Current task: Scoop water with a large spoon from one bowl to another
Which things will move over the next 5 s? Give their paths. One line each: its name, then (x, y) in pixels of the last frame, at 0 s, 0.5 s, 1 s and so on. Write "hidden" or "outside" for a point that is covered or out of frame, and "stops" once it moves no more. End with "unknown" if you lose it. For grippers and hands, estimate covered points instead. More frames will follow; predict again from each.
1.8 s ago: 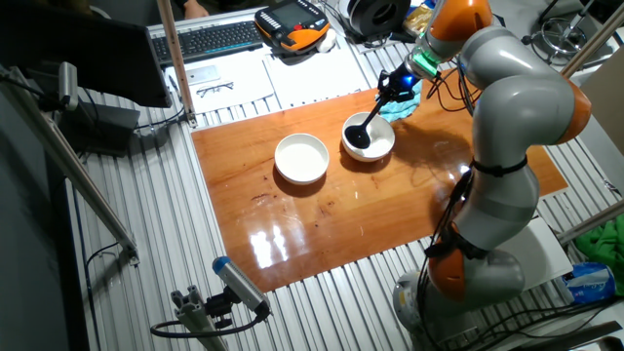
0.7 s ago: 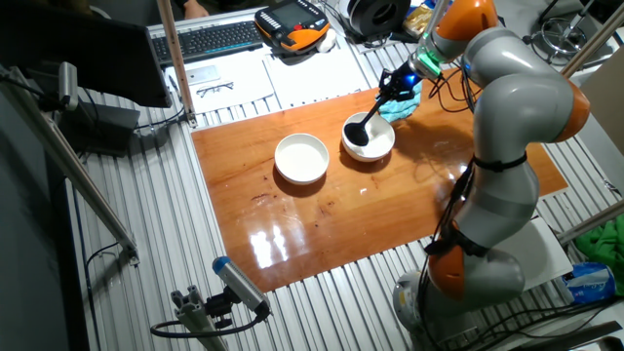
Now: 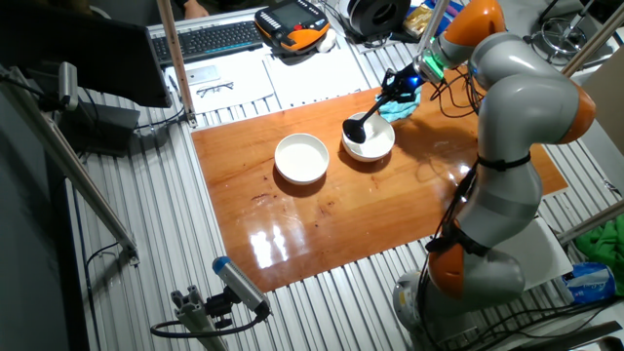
black ladle: (365, 122) (364, 121) (364, 121) (366, 122) (372, 125) (375, 126) stops

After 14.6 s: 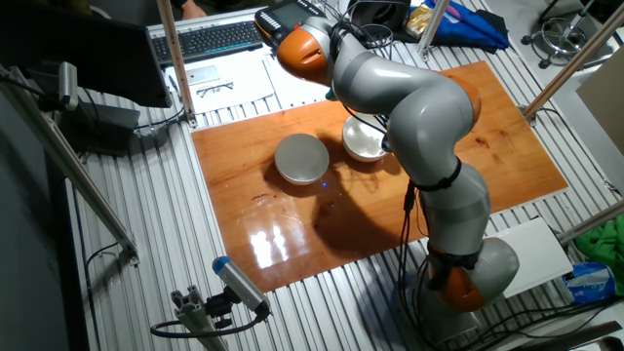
black ladle: (389, 135) (390, 135) (391, 136) (391, 135) (390, 135) (389, 134) (386, 133) (380, 132) (375, 131) (371, 129) (362, 125)

